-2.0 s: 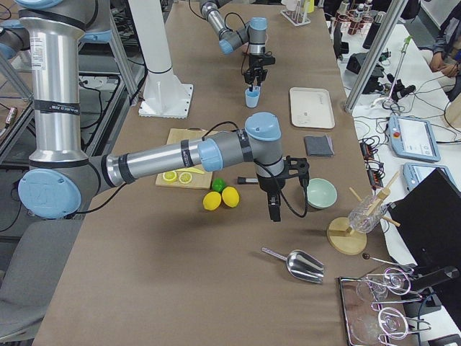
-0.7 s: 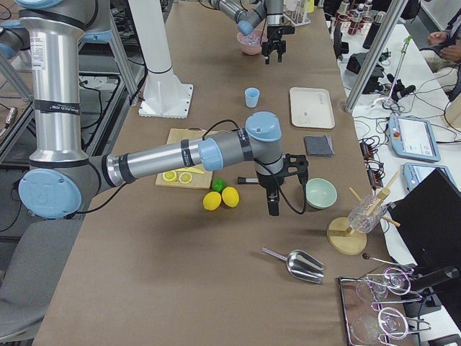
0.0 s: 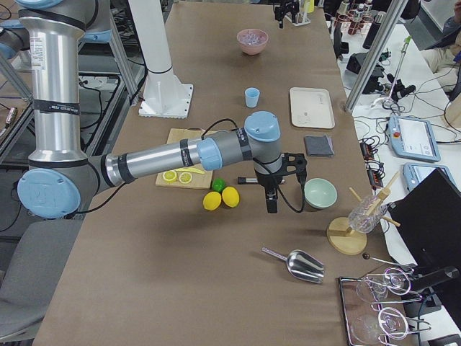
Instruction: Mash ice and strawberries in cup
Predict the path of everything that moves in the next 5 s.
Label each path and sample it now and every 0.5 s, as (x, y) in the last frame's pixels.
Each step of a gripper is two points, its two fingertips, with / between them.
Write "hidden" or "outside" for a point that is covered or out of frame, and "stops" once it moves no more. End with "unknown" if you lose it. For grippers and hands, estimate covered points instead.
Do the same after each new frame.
robot's left gripper: (293, 25)/(281, 30) (294, 5)/(284, 11) outside stops
robot's right gripper: (273, 188)/(274, 211) (279, 165)/(281, 186) (279, 140)/(281, 158) (270, 127)/(271, 143) (257, 127)/(257, 142) (250, 131)/(249, 145) (247, 135)/(246, 148) (247, 140)/(246, 152) (248, 139)/(247, 150) stops

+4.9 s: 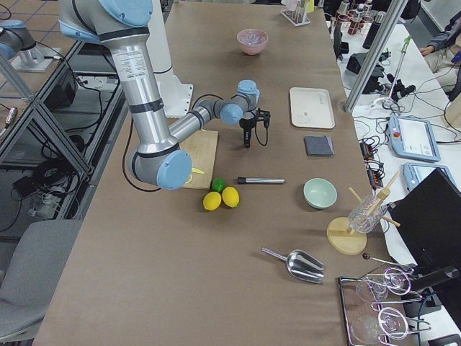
red strawberry: (248, 145) (259, 132) (261, 118) (258, 106) (254, 93) (253, 90) (252, 90) (251, 89) hidden hidden hidden
robot's left gripper: outside outside outside outside outside/(275, 2) outside/(274, 3) stops
robot's right gripper: (248, 142)/(248, 147) (257, 133)/(256, 139) (267, 108)/(267, 114) (264, 91)/(265, 96) (254, 87)/(256, 92) (250, 88)/(252, 93) (249, 86)/(251, 91) (249, 86)/(251, 91) (250, 87)/(253, 92) (251, 84)/(256, 94) (256, 81)/(262, 94)

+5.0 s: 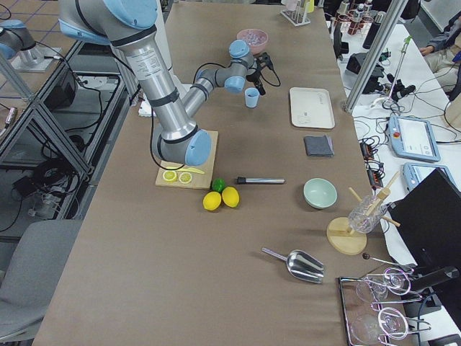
steel muddler with black tip: (261, 181) (261, 181) (261, 181) (261, 181) (261, 181) (261, 181) (261, 181) (261, 181) (265, 176) (271, 170) (278, 159)
robot's left gripper: outside/(271, 4) outside outside outside stops
robot's right gripper: (257, 82)/(264, 94) (270, 100)/(275, 114) (276, 132)/(278, 147) (279, 156)/(280, 172) (276, 165)/(276, 182) (276, 168)/(277, 184) (277, 172)/(277, 186) (275, 175)/(275, 187) (275, 179)/(275, 184) (279, 176)/(280, 181) (296, 156)/(296, 161)

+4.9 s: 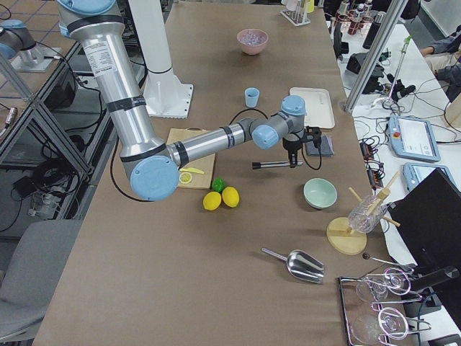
steel muddler with black tip: (277, 164) (282, 135) (288, 106) (293, 77) (287, 71) (280, 69) (277, 70) (274, 71) (270, 72) (262, 73) (259, 74)
robot's right gripper: (292, 161)/(293, 166) (311, 124)/(312, 129) (316, 86)/(317, 90) (305, 65)/(306, 69) (295, 56)/(296, 60) (287, 58)/(287, 63) (282, 64)/(282, 68) (281, 61)/(281, 65) (275, 61)/(276, 65) (267, 62)/(268, 66) (261, 63)/(261, 67)

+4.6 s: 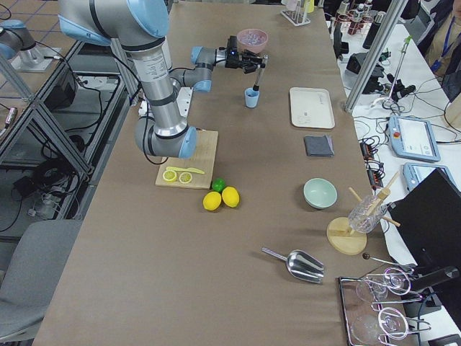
steel muddler with black tip: (260, 74) (258, 75) (257, 76) (255, 77) (254, 79) (253, 80) (255, 76) (256, 73) (257, 70) (258, 72) (259, 75)
robot's right gripper: (265, 62)/(266, 66) (260, 64)/(260, 67) (260, 64)/(260, 68) (260, 66)/(261, 69) (260, 69)/(260, 72) (258, 70)/(258, 73) (258, 70)/(258, 74) (260, 65)/(261, 69) (263, 59)/(264, 63) (265, 61)/(266, 65) (265, 65)/(266, 68)

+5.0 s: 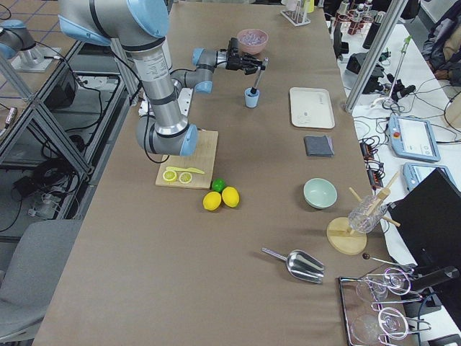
steel muddler with black tip: (259, 76) (259, 79) (259, 81) (261, 81) (265, 79) (269, 77) (273, 99) (278, 123) (281, 146) (274, 161) (268, 176)
robot's right gripper: (265, 65)/(266, 68) (265, 68)/(266, 71) (265, 71)/(265, 74) (265, 70)/(265, 73) (268, 66)/(269, 69) (276, 64)/(278, 68) (287, 85)/(289, 90) (295, 111)/(295, 116) (297, 145)/(297, 150) (289, 164)/(288, 169) (282, 175)/(282, 180)

